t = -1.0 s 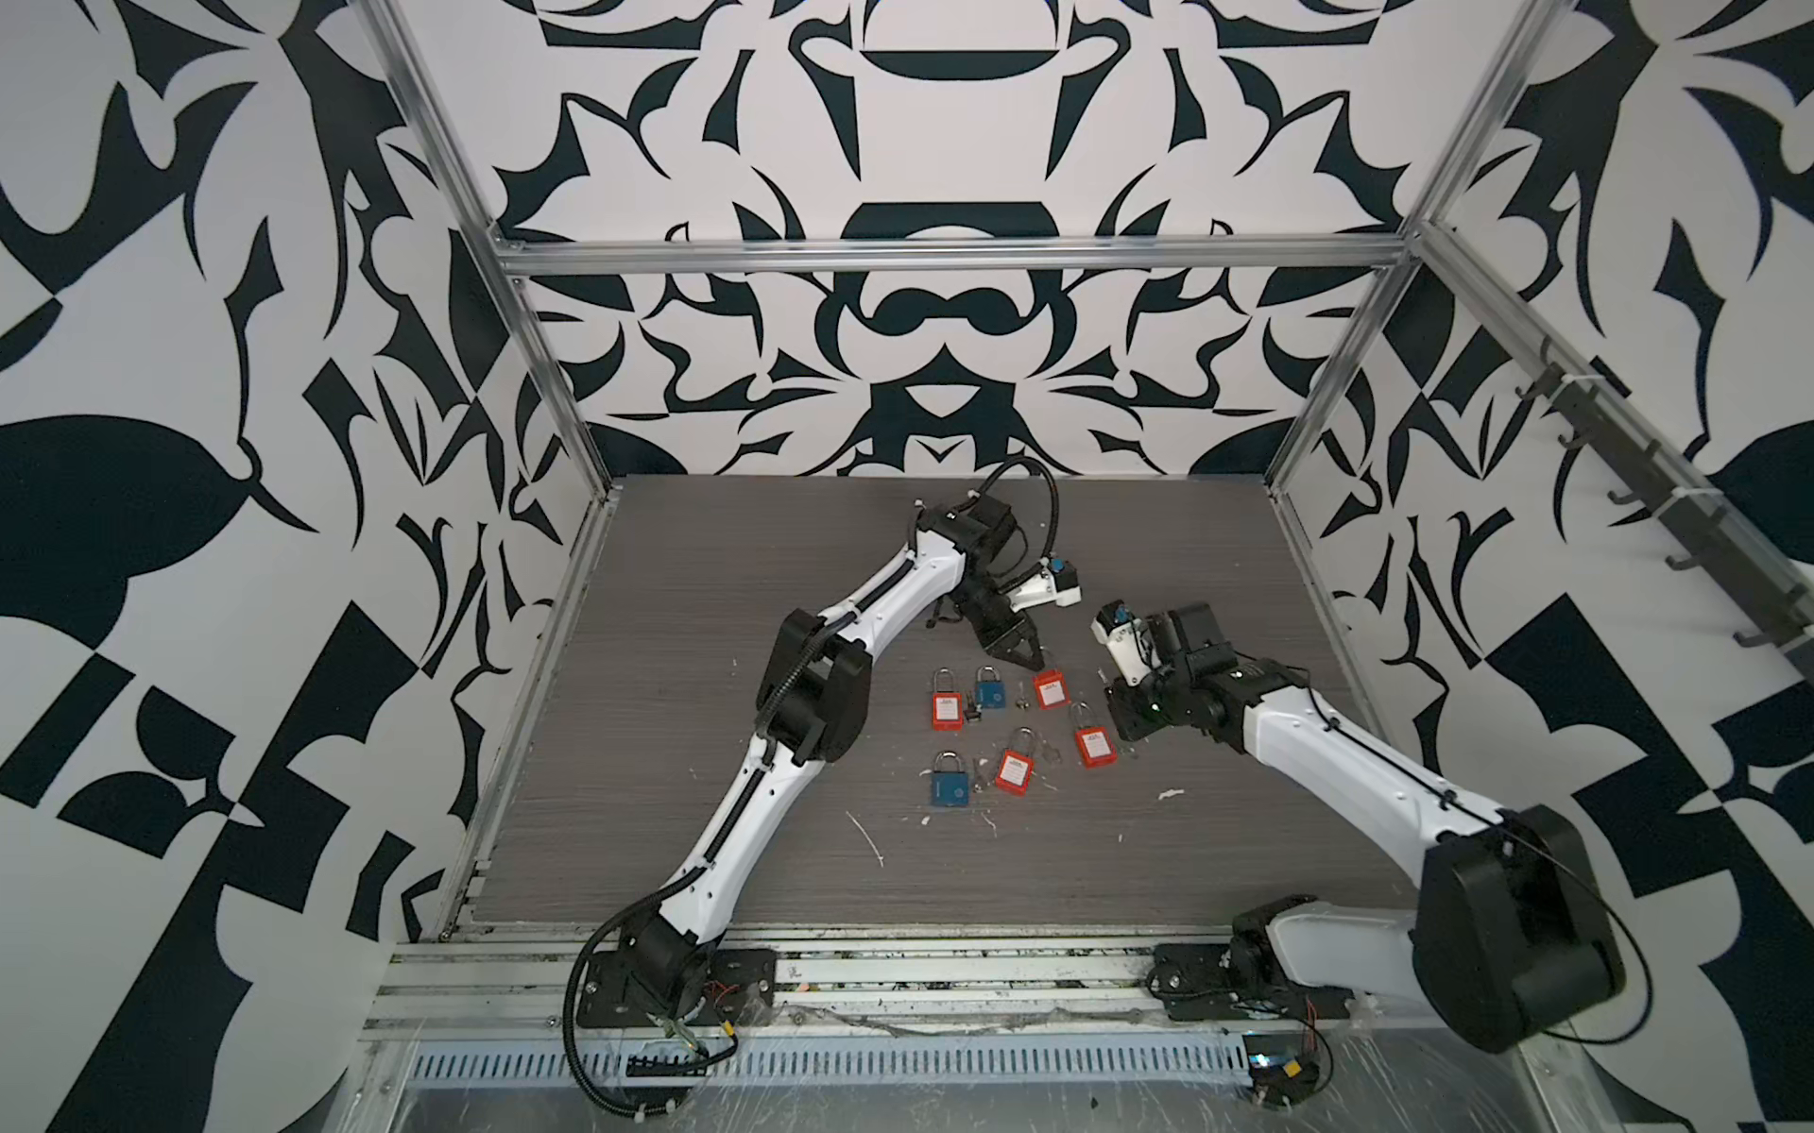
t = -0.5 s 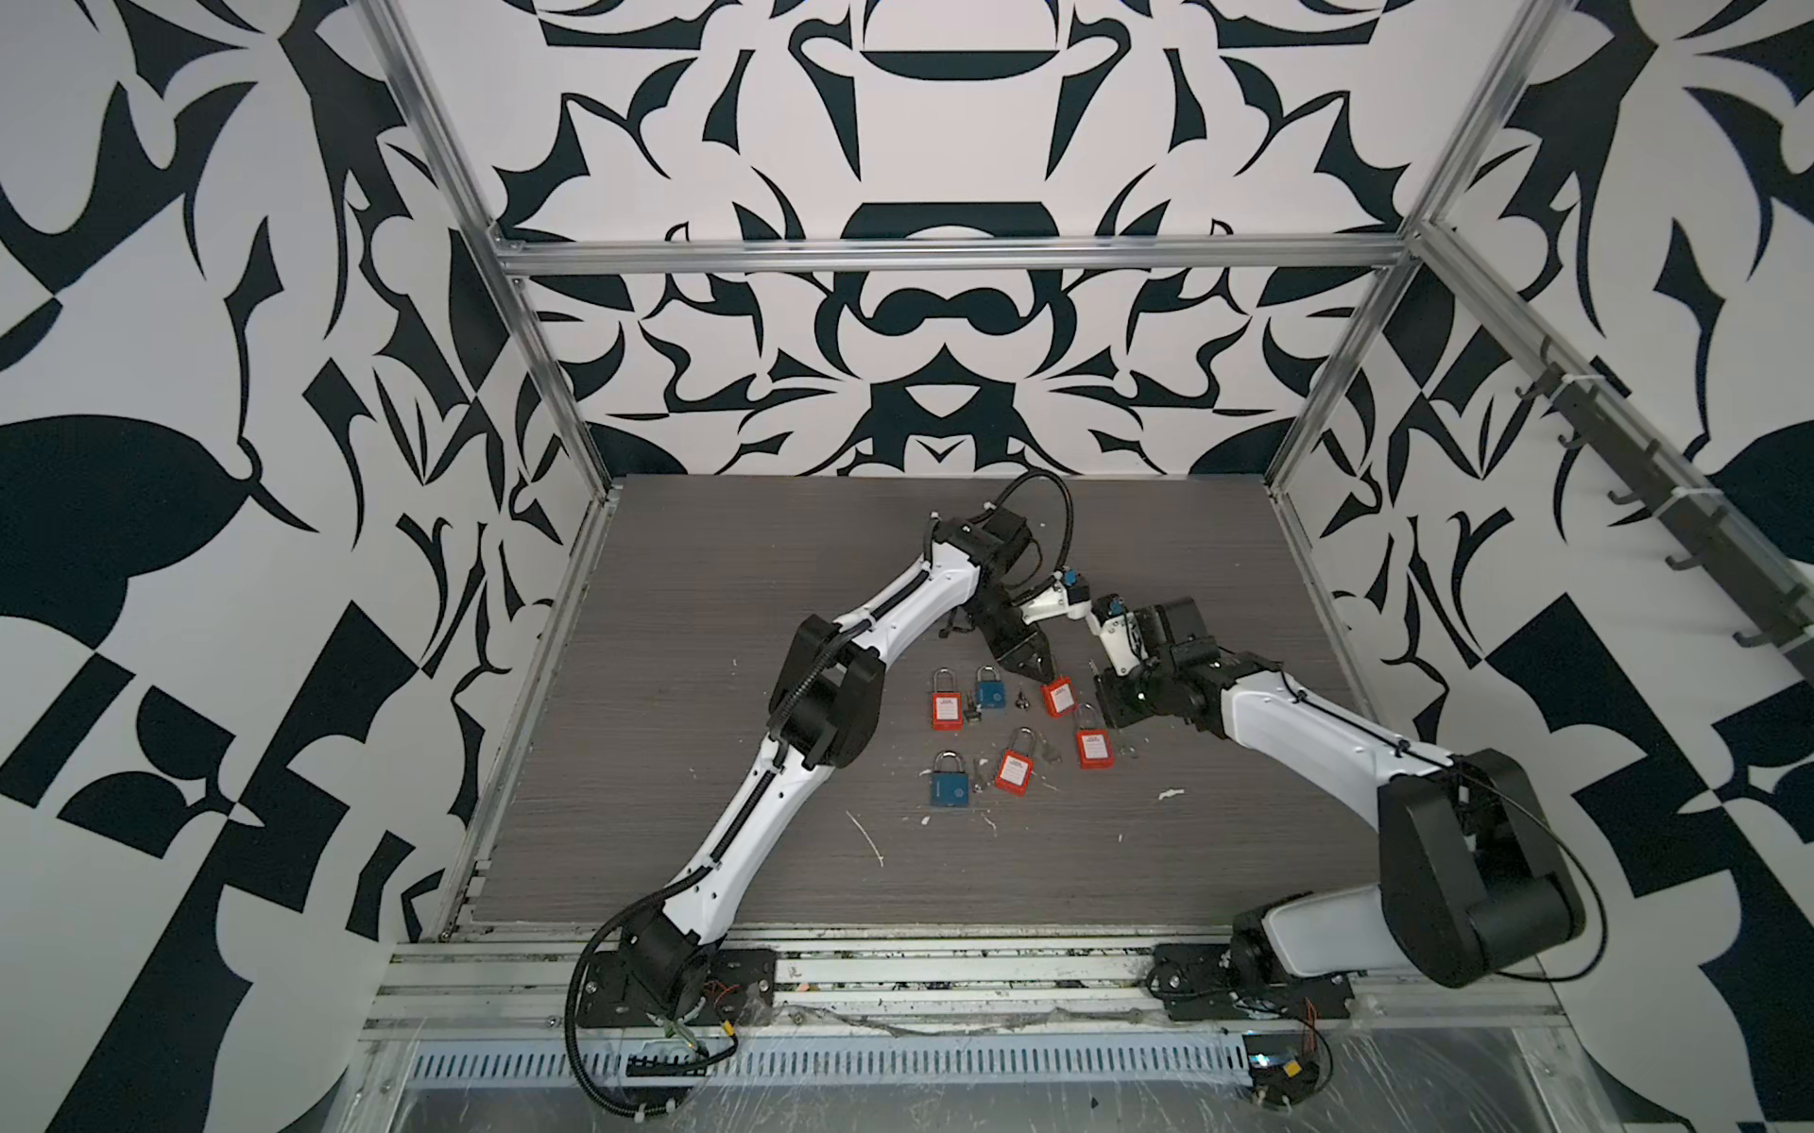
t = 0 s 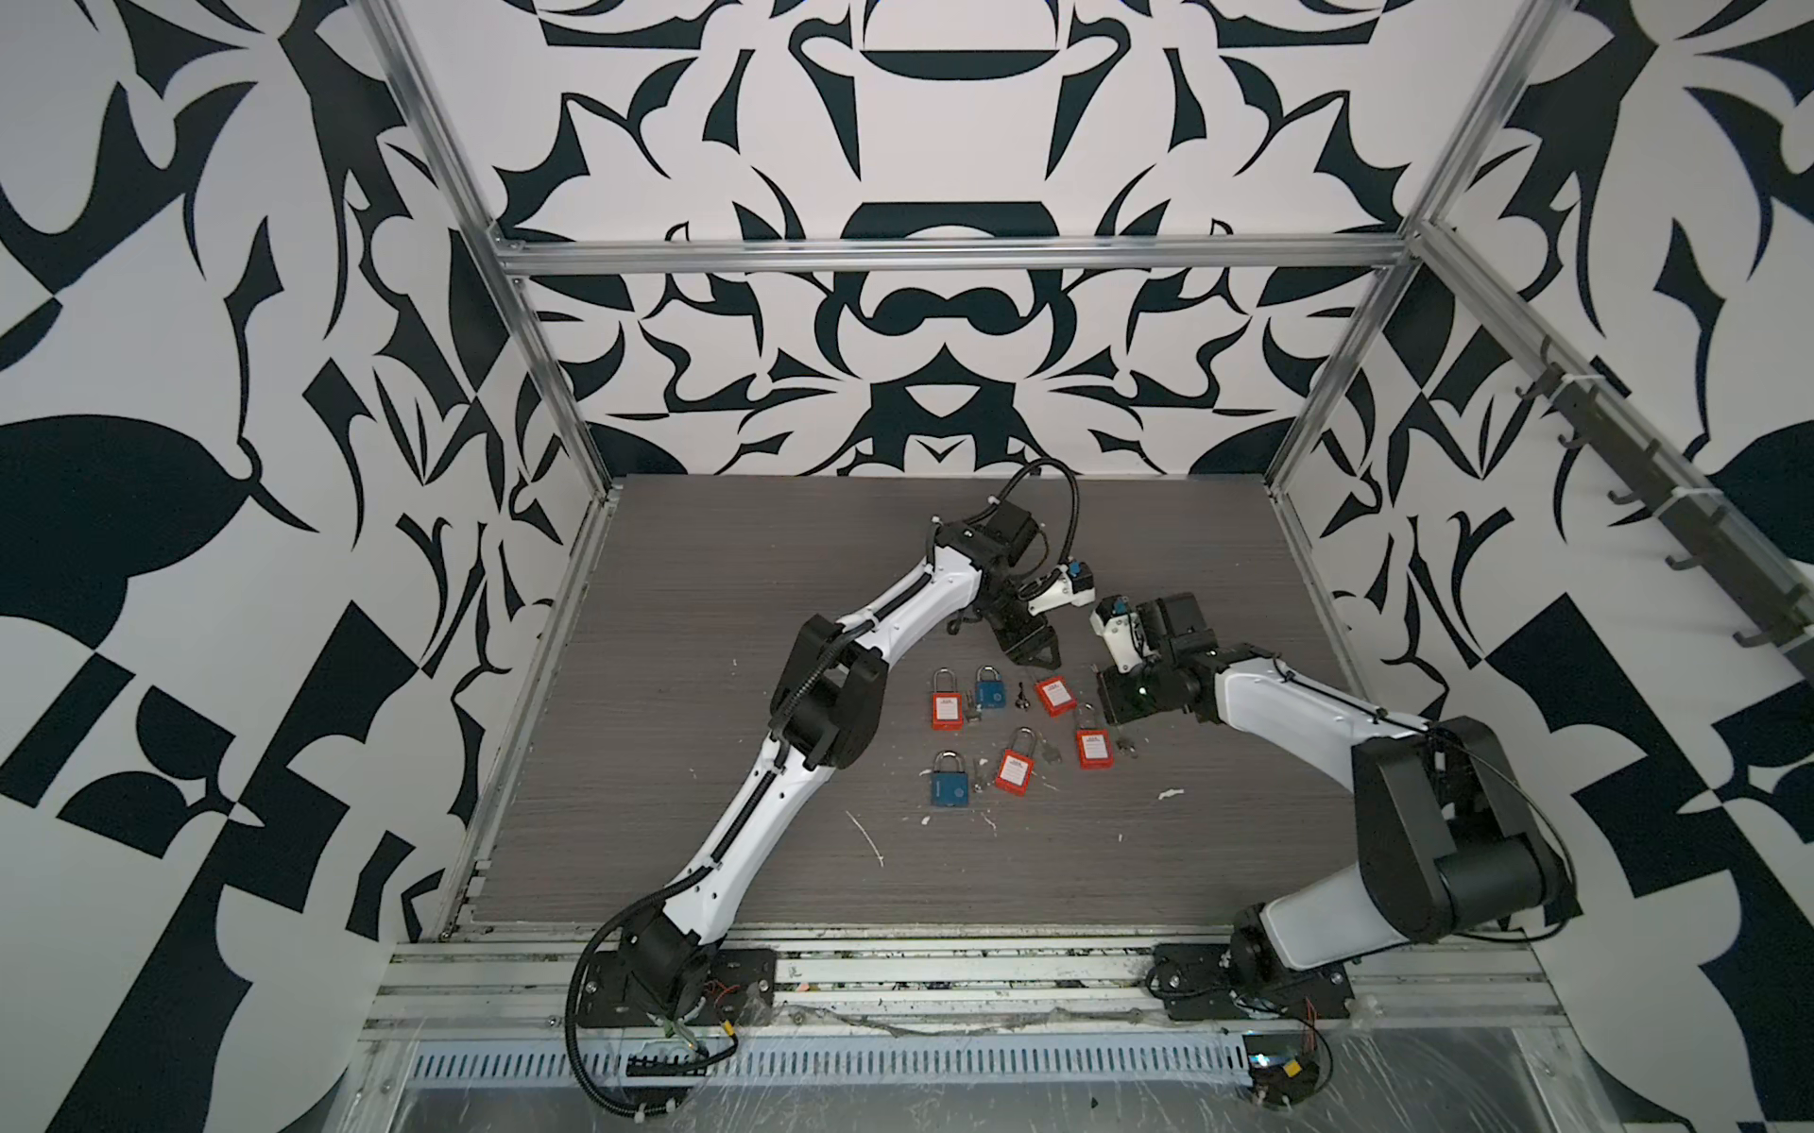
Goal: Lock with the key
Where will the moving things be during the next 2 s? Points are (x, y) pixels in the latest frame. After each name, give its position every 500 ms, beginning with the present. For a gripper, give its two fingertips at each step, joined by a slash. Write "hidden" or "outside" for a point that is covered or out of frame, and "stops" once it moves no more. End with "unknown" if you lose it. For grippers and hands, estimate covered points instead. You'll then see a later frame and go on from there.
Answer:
robot's left gripper: (1047, 644)/(1058, 666) (989, 577)/(1018, 612) (896, 633)/(940, 670) (742, 629)/(811, 645) (707, 675)/(774, 682)
robot's right gripper: (1103, 693)/(1105, 693) (1085, 681)/(1086, 681) (1080, 667)/(1098, 661) (1132, 666)/(1200, 652) (1136, 672)/(1204, 668)

